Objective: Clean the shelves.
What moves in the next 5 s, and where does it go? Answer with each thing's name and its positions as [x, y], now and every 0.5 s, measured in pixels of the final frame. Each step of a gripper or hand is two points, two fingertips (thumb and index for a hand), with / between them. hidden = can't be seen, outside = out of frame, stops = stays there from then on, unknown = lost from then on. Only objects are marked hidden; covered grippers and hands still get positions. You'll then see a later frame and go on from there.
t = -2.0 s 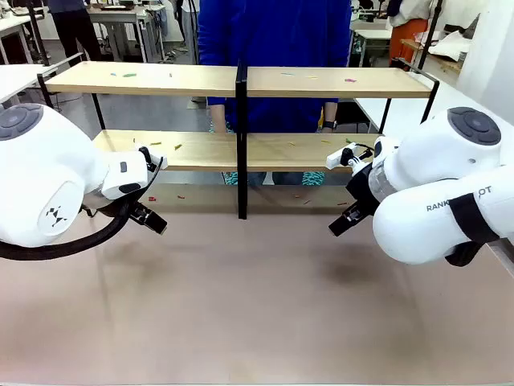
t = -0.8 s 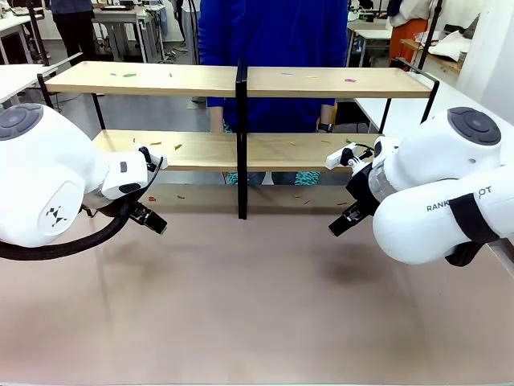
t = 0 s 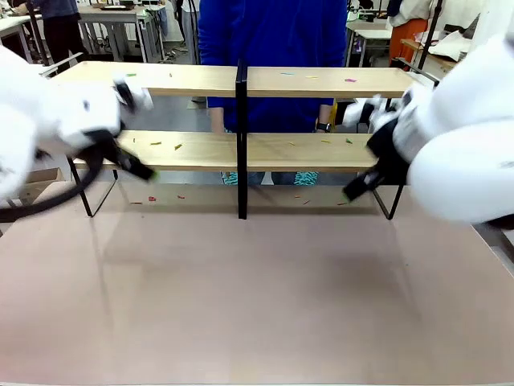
turquoise chenille duster: [229, 157] [229, 157] [229, 157] [229, 157] [235, 90] [243, 6] [229, 3] [209, 4] [193, 13] [194, 21] [195, 22]
hand on the left: [229, 161]/[224, 170] [229, 161]/[224, 170] [229, 161]/[224, 170] [229, 161]/[224, 170] [236, 89]/[238, 95] [245, 0]/[256, 2] [215, 0]/[235, 1] [198, 9]/[223, 6] [199, 24]/[226, 17] [201, 28]/[227, 19] [203, 28]/[228, 19]
robot's left gripper: [157, 184]/[127, 163] [86, 87]/[42, 51] [118, 112]/[78, 81] [113, 93]/[66, 72] [108, 66]/[55, 52] [114, 77]/[63, 63] [113, 79]/[62, 65] [111, 70]/[59, 51] [78, 25]/[16, 4] [95, 43]/[38, 26] [101, 57]/[46, 40]
robot's right gripper: [374, 185]/[343, 203] [405, 140]/[366, 157] [408, 109]/[364, 116] [402, 120]/[358, 124] [397, 128]/[354, 131] [396, 130]/[353, 133] [395, 129]/[352, 132] [395, 129]/[352, 132] [393, 132]/[351, 136] stops

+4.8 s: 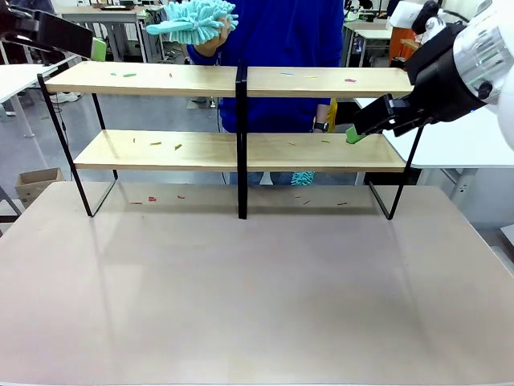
robot's left gripper: [100, 52]/[44, 35] [102, 63]/[48, 46] [102, 67]/[48, 50] [102, 66]/[48, 49] [102, 66]/[48, 49] [102, 66]/[48, 49] [102, 66]/[48, 49] [102, 66]/[48, 49] [110, 70]/[61, 58] outside/[91, 24] outside/[125, 44]
robot's right gripper: [392, 134]/[350, 137] [391, 136]/[349, 139] [390, 130]/[346, 133] [385, 131]/[334, 130] [396, 99]/[342, 99] [404, 73]/[349, 70] [403, 75]/[351, 72] stops

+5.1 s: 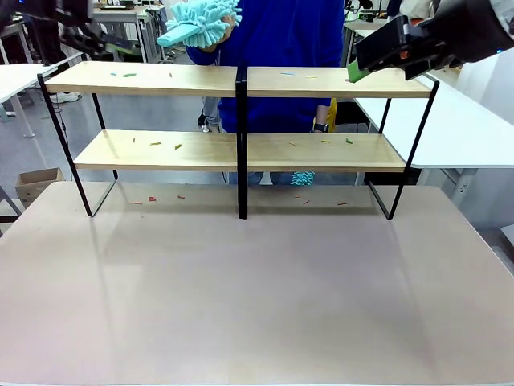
turquoise chenille duster: [202, 23] [198, 24] [195, 23] [192, 19] [191, 17] hidden hidden hidden hidden hidden [132, 142]
turquoise chenille duster: [304, 165] [304, 165] [306, 165] [309, 165] [313, 167] [318, 171] [322, 176] [318, 168] [302, 142] [298, 81] [285, 37]
hand on the left: [207, 27]/[231, 18] [206, 30]/[229, 20] [208, 28]/[229, 19] [213, 25]/[232, 16] [218, 56]/[231, 52] [226, 141]/[226, 146] [231, 176]/[226, 184] [239, 163]/[233, 170] [255, 132]/[248, 135] [267, 74]/[260, 78] [273, 25]/[273, 38]
hand on the right: [308, 158]/[312, 167] [308, 158]/[312, 167] [309, 158]/[314, 167] [312, 158]/[318, 167] [316, 161]/[322, 170] [322, 168]/[328, 179] [321, 175]/[330, 183] [321, 175]/[331, 182] [328, 164]/[334, 175] [333, 157]/[337, 169] [331, 158]/[335, 168]
robot's left gripper: outside/[136, 46] [178, 3]/[174, 54] [175, 8]/[171, 45] [180, 25]/[179, 36] [142, 7]/[142, 15] outside outside outside outside outside [35, 218]/[38, 221]

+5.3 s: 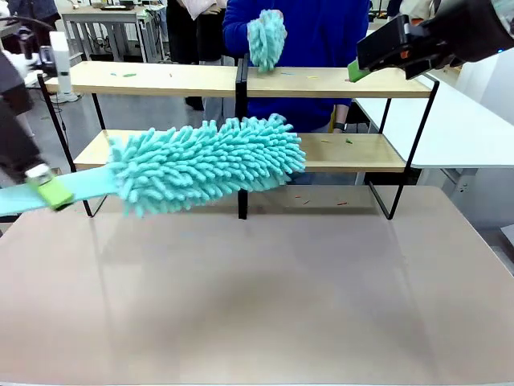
turquoise chenille duster: [155, 172] [141, 185] [44, 224] [45, 215] [48, 220] [48, 222] [97, 214] [159, 204] [220, 193] [266, 172] [270, 156]
turquoise chenille duster: [267, 39] [304, 52] [342, 58] [383, 67] [429, 80] [391, 30] hidden hidden hidden hidden hidden
blue paper scrap: [287, 74] hidden hidden hidden hidden [441, 228] stops
yellow paper scrap: [312, 77] hidden hidden hidden hidden [434, 228] stops
magenta paper scrap: [350, 80] [350, 80] hidden hidden hidden [389, 232] stops
hand on the left: [279, 16]/[283, 34] [310, 21]/[310, 34] [339, 24]/[337, 38] [375, 23]/[371, 38] [401, 11]/[394, 27] [360, 11]/[354, 26] [318, 50]/[313, 64] [277, 100]/[272, 112] [236, 149]/[231, 159] [228, 157]/[222, 167] [227, 82]/[220, 92]
hand on the right: [328, 158]/[332, 168] [327, 158]/[331, 168] [328, 158]/[332, 168] [329, 158]/[333, 168] [331, 158]/[335, 168] [332, 158]/[336, 169] [329, 162]/[334, 173] [325, 167]/[330, 177] [321, 172]/[327, 182] [320, 174]/[325, 183] [318, 169]/[320, 179]
robot's left gripper: [75, 198]/[76, 201] [69, 204]/[69, 207] outside outside outside outside outside [173, 224]/[169, 223] [188, 226]/[184, 226] [241, 211]/[236, 211] [267, 189]/[261, 190]

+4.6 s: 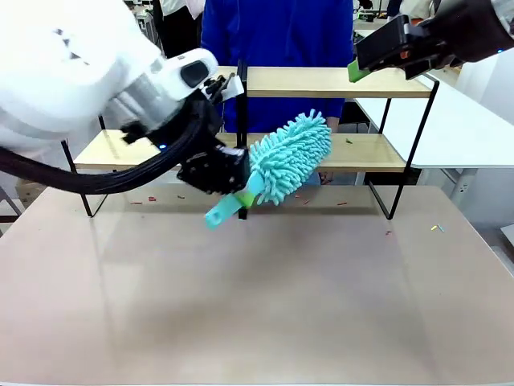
turquoise chenille duster: [275, 167] [269, 153] [270, 143] [277, 141] [281, 145] [304, 147] [331, 149] [345, 158] [326, 170] [308, 182] [278, 186]
turquoise chenille duster: hidden hidden [212, 35] [157, 34] [91, 71] [104, 28] [205, 80] [230, 159] [230, 160] [230, 161] [203, 146]
thin yellow paper scrap: hidden hidden [292, 143] hidden hidden hidden hidden hidden hidden [383, 243] [383, 243]
thin yellow paper scrap: hidden hidden [325, 142] [325, 142] [325, 142] hidden hidden hidden hidden [398, 249] [398, 249]
green paper scrap: [349, 142] [349, 142] [349, 142] [349, 142] [349, 142] [349, 142] [351, 142] hidden hidden [394, 240] [394, 240]
hand on the left: [228, 157]/[222, 166] [227, 63]/[220, 73] [205, 7]/[197, 19] [151, 4]/[142, 14] [92, 17]/[79, 18] [94, 4]/[81, 6] [178, 66]/[169, 77] [228, 162]/[222, 175] [229, 158]/[224, 170] [230, 154]/[225, 165] [207, 131]/[199, 140]
hand on the right: [320, 174]/[324, 183] [318, 168]/[319, 177] [316, 165]/[316, 174] [317, 165]/[316, 175] [316, 164]/[316, 175] [314, 163]/[315, 172] [313, 162]/[315, 171] [315, 162]/[317, 171] [317, 162]/[319, 171] stops
robot's left gripper: [253, 202]/[247, 202] [266, 189]/[260, 190] [273, 173]/[267, 174] [283, 174]/[278, 175] [285, 179]/[280, 180] [307, 176]/[302, 177] [330, 180]/[325, 181] [330, 190]/[325, 191] [294, 193]/[291, 193] [269, 199]/[265, 199] [177, 223]/[176, 220]

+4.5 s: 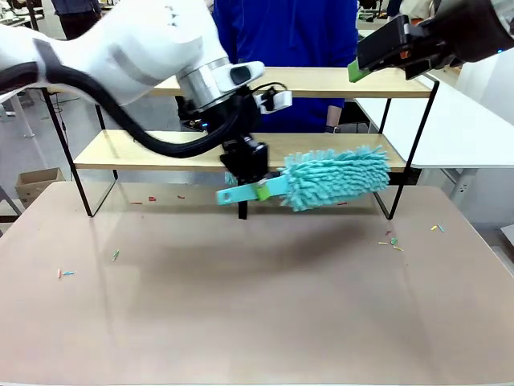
turquoise chenille duster: [308, 182] [278, 186] [248, 190] [218, 194] [229, 203] [313, 265] [320, 273] [225, 213] [28, 68] hidden hidden
turquoise chenille duster: [230, 161] [203, 146] [176, 131] [149, 117] [98, 153] [147, 133] [201, 127] hidden hidden hidden hidden
tan paper scrap: [134, 140] hidden hidden hidden hidden [75, 256] stops
yellow paper scrap: hidden hidden hidden hidden [96, 236] [108, 238] hidden [111, 238] stops
hand on the left: [230, 154]/[225, 165] [207, 131]/[199, 140] [184, 107]/[174, 114] [161, 84]/[149, 89] [128, 113]/[116, 117] [157, 111]/[145, 115] [205, 114]/[196, 121] [227, 149]/[221, 158] [226, 172]/[220, 182] [227, 170]/[221, 180] [222, 141]/[216, 148]
hand on the right: [319, 161]/[321, 170] [319, 161]/[322, 170] [319, 161]/[322, 170] [320, 161]/[322, 170] [320, 159]/[322, 169] [320, 159]/[322, 169] [315, 163]/[314, 173] [313, 163]/[314, 173] [314, 179]/[321, 183] [316, 176]/[320, 183] [326, 165]/[330, 174]
robot's left gripper: [269, 199]/[265, 199] [177, 223]/[176, 220] [177, 223]/[176, 220] [177, 223]/[176, 220] [159, 237]/[159, 233] [183, 268]/[189, 264] [169, 267]/[175, 262] [113, 243]/[118, 239] outside outside outside

